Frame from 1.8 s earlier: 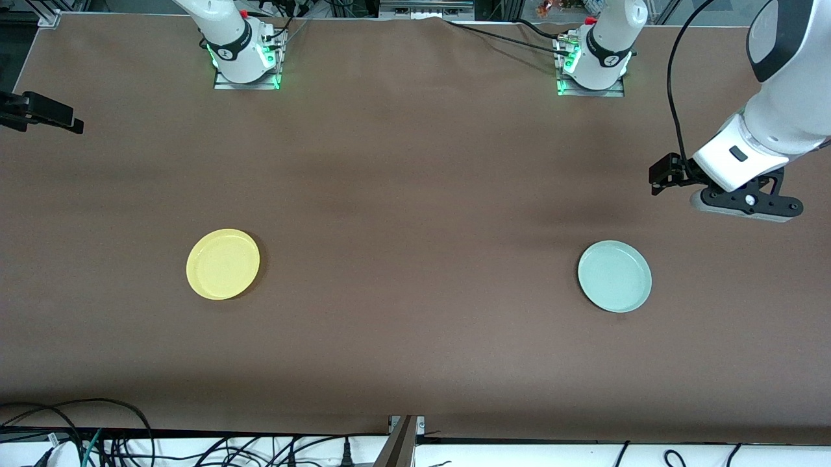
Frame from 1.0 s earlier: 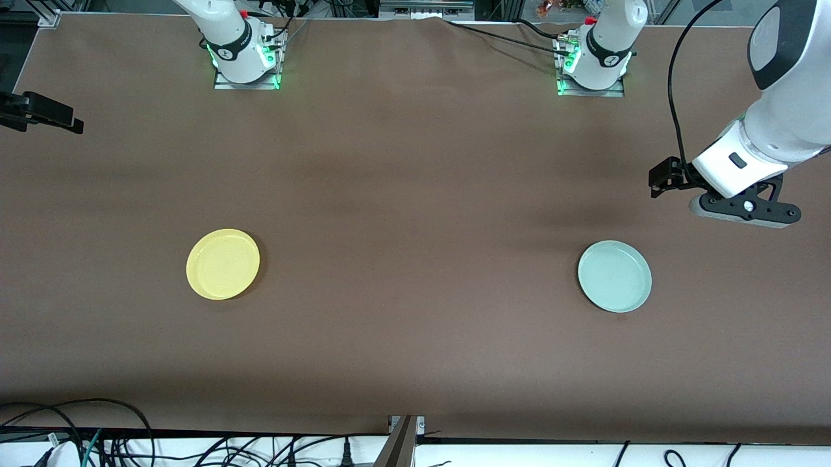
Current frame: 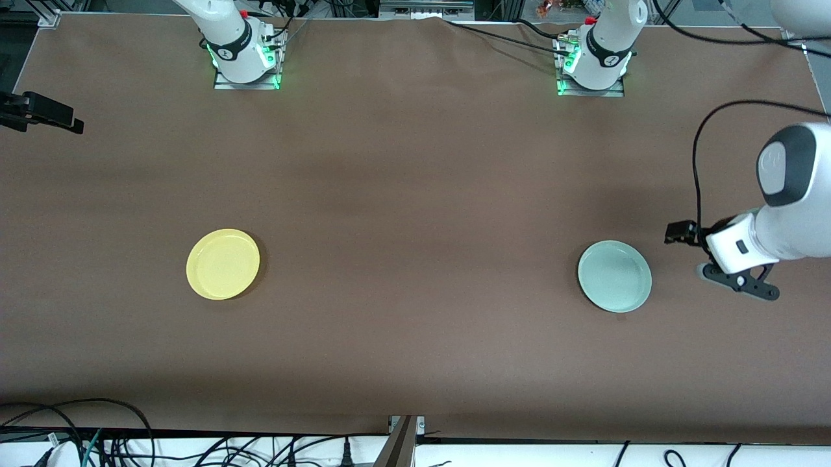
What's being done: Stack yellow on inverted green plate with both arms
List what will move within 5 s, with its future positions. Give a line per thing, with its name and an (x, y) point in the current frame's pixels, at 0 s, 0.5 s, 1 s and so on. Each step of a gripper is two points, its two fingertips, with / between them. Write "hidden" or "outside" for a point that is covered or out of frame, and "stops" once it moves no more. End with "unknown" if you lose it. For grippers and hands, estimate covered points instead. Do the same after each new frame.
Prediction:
pale green plate: (614, 276) (614, 276) (616, 277) (620, 278) (614, 275) (588, 271) (550, 262) (504, 239) (478, 233) (462, 230) (449, 230)
robot's left gripper: (668, 240)/(709, 256) (662, 286)/(695, 306) (639, 288)/(662, 305) (648, 297)/(650, 299) (653, 302)/(654, 303) (616, 300)/(617, 301) (581, 291)/(582, 292) (521, 249)/(521, 250) (481, 230)/(482, 231) (465, 221)/(465, 221) (446, 216)/(451, 215)

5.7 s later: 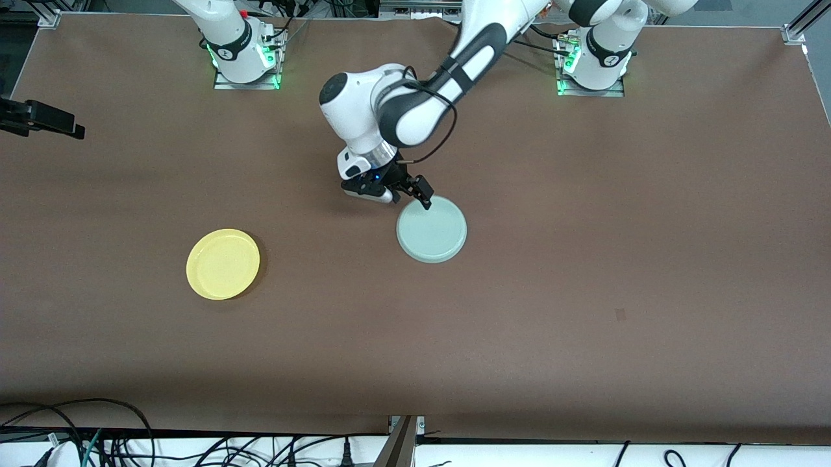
yellow plate: (223, 263) (223, 263) (223, 263) (223, 263) (228, 265) (233, 266) (257, 267) (347, 263) (414, 236) (430, 227) (434, 225)
robot's left gripper: (399, 199)/(428, 205) (412, 230)/(451, 234) (520, 280)/(564, 274) (596, 257)/(646, 261) (673, 225)/(725, 234) (682, 201)/(732, 206) (687, 192)/(737, 196) stops
robot's right gripper: (30, 130)/(81, 133) (57, 176)/(100, 183) (125, 239)/(158, 246) (160, 257)/(190, 263) (177, 258)/(199, 262) (191, 261)/(191, 261) (220, 262)/(221, 262) (309, 255)/(310, 255) (388, 224)/(389, 224) (398, 214)/(399, 214) (401, 215)/(402, 215)

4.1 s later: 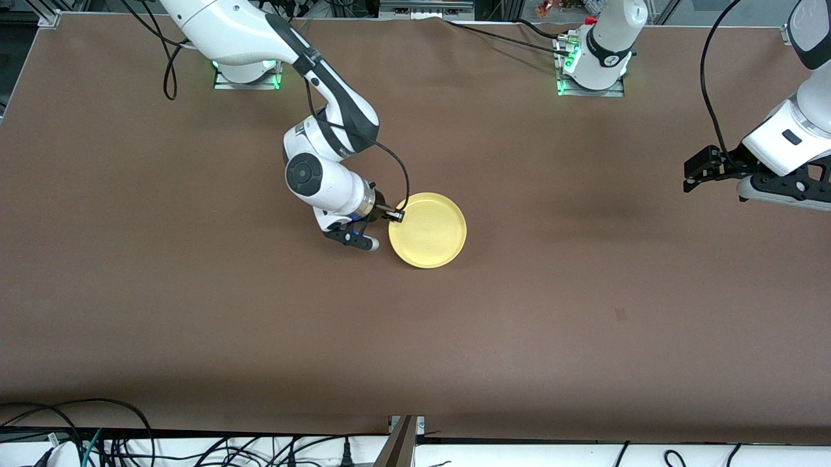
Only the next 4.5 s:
robot's right gripper: (393, 219)/(394, 219) (401, 214)/(402, 214) (400, 216)/(401, 217) (398, 217)/(402, 218) (362, 221)/(389, 229) (241, 244)/(280, 249) (136, 212)/(179, 213) (40, 155)/(91, 158) (15, 120)/(71, 123) (20, 124)/(75, 127)

